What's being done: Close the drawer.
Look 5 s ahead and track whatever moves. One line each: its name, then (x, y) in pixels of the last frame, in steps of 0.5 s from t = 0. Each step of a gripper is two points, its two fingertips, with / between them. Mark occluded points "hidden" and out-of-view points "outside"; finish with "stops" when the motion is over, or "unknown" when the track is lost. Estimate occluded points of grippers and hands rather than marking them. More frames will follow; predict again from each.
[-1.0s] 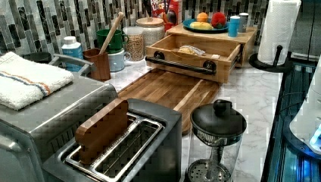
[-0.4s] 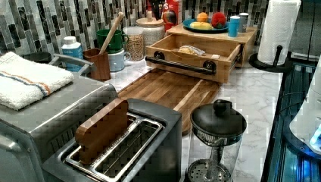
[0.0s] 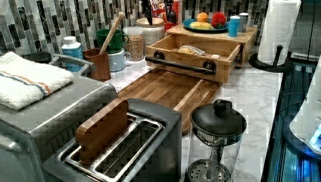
wooden drawer with black handle: (193, 57) (193, 57) (193, 57) (193, 57) (193, 57) (193, 57) (193, 57) (194, 57) (196, 55) (201, 52) (206, 48)
black robot gripper: (151, 25)/(169, 22) (147, 37)/(164, 32) (155, 46)/(161, 42) (156, 58)/(157, 57) (157, 72)/(159, 70) (176, 88)/(178, 86) (184, 89)/(185, 87) (185, 83)/(186, 81) (186, 78)/(188, 76) (189, 71)/(190, 70) (192, 67)/(193, 65)

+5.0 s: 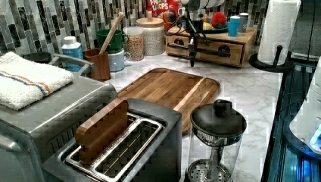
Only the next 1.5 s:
black robot gripper: (192, 67)/(193, 65) (191, 65)/(192, 63) (190, 62)/(191, 61) (189, 60)/(190, 58)

